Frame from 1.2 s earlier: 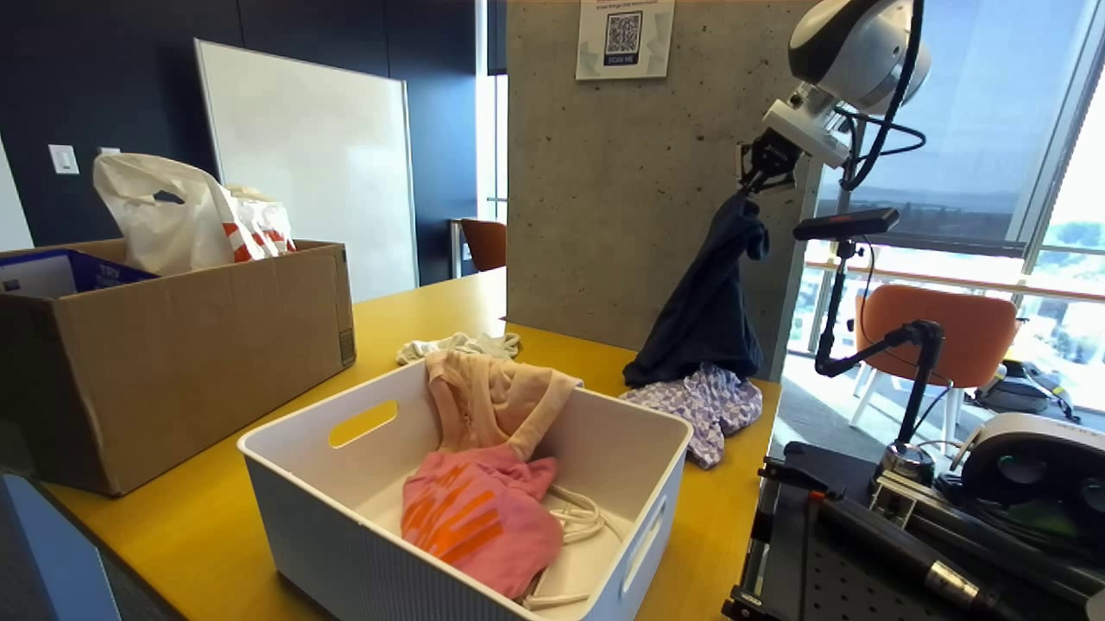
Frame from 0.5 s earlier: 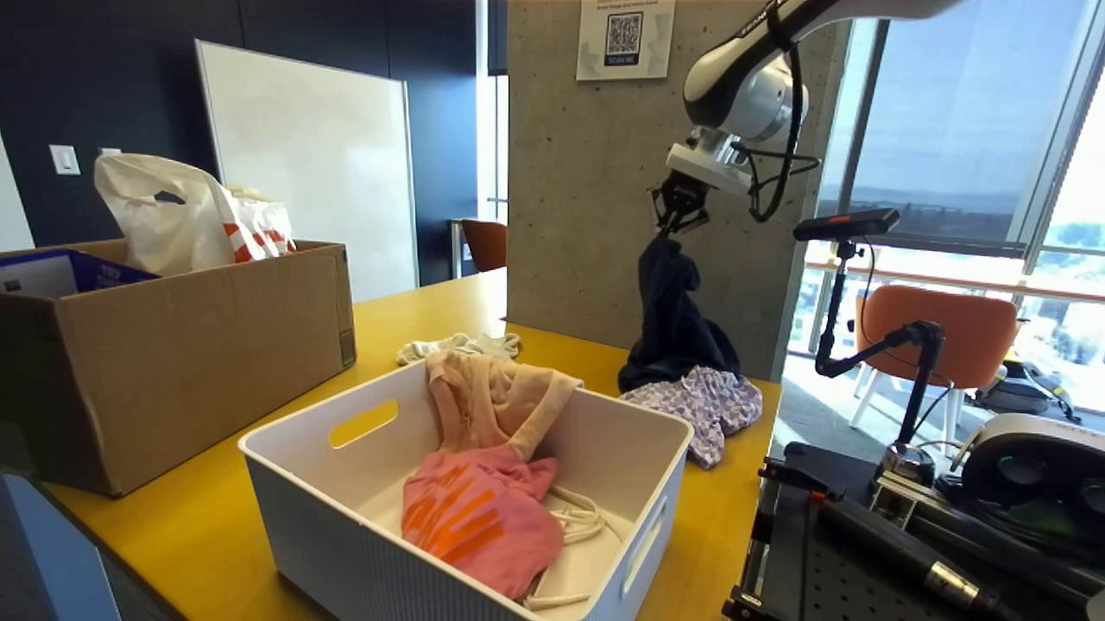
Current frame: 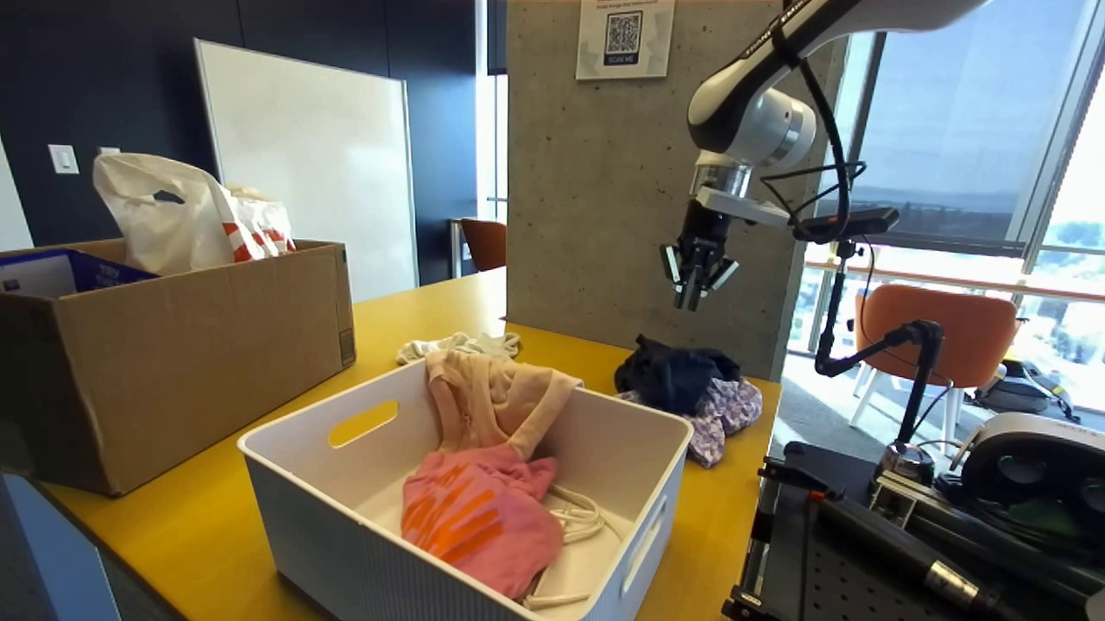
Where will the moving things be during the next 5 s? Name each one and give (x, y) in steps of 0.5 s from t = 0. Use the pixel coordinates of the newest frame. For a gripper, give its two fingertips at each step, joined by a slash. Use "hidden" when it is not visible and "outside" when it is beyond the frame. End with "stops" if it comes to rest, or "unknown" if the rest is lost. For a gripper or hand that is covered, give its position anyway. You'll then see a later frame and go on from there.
peach shirt: (494, 402) (494, 402) (494, 402) (494, 402) (494, 402) (494, 402) (493, 402) (492, 402) (492, 397) (484, 346) (469, 308)
gripper: (690, 311)/(679, 309) (727, 328)/(694, 328) (648, 310)/(600, 303) (595, 340)/(543, 323) (535, 349)/(484, 327) (514, 377)/(461, 356) (497, 391)/(463, 378) (489, 384)/(485, 383) (493, 350)/(491, 349) (472, 256)/(469, 254) (460, 135)/(457, 132)

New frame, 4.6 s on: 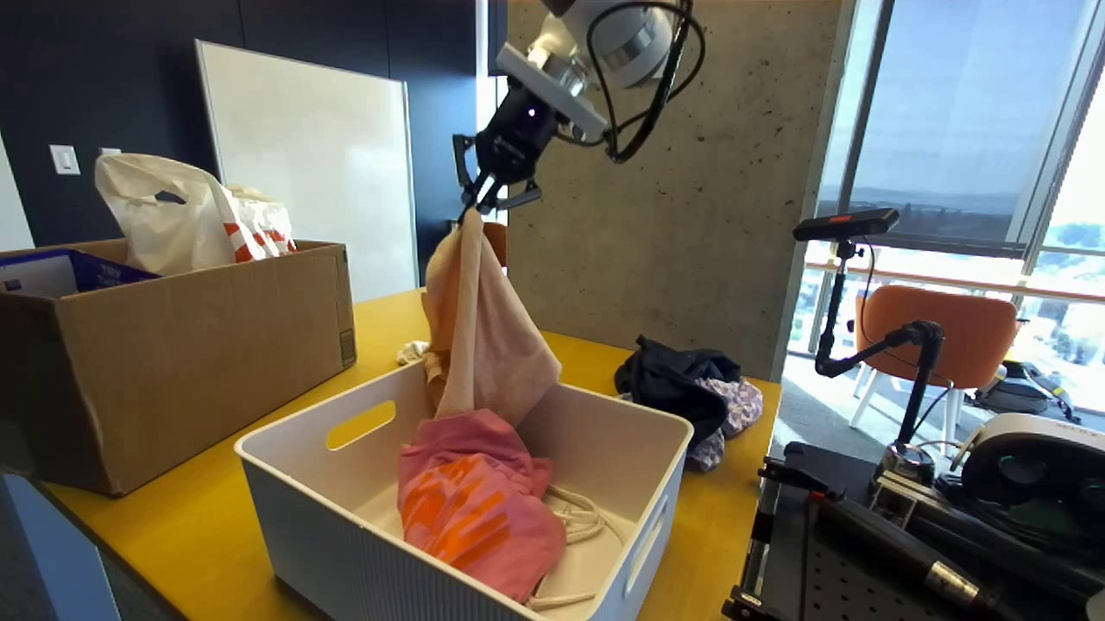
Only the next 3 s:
peach shirt: (482, 333) (466, 302) (513, 286) (549, 299) (550, 381) (541, 483) (534, 533)
gripper: (465, 230)/(462, 229) (466, 117)/(462, 114) (517, 50)/(512, 45) outside (567, 150)/(563, 148) (524, 329)/(521, 329) (530, 412)/(503, 414)

